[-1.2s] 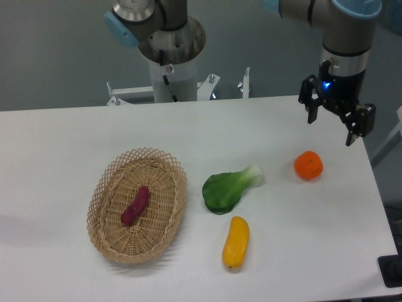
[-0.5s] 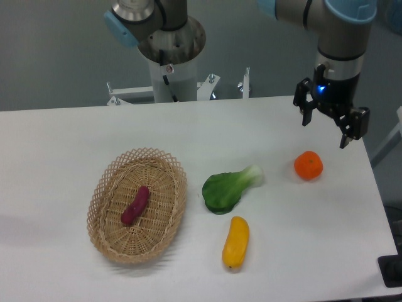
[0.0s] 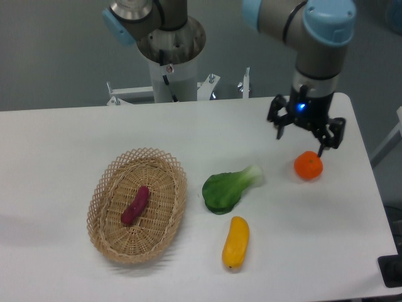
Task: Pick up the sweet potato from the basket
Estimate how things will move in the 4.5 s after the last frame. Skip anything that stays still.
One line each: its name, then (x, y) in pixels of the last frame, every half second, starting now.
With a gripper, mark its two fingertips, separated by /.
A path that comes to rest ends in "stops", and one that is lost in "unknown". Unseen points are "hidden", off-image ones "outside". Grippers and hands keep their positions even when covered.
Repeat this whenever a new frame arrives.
purple sweet potato: (135, 206) (135, 206) (135, 206) (135, 206) (135, 206) (135, 206) (139, 206) (178, 204) (216, 202) (280, 175)
gripper: (322, 152)/(284, 136) (265, 174)/(227, 161) (191, 203)/(160, 186) (155, 209)/(129, 190) (148, 216)/(120, 199) (144, 220)/(119, 204) (136, 217)/(129, 212) (139, 221)/(132, 217) (207, 219)/(198, 215) (290, 182)/(280, 177)

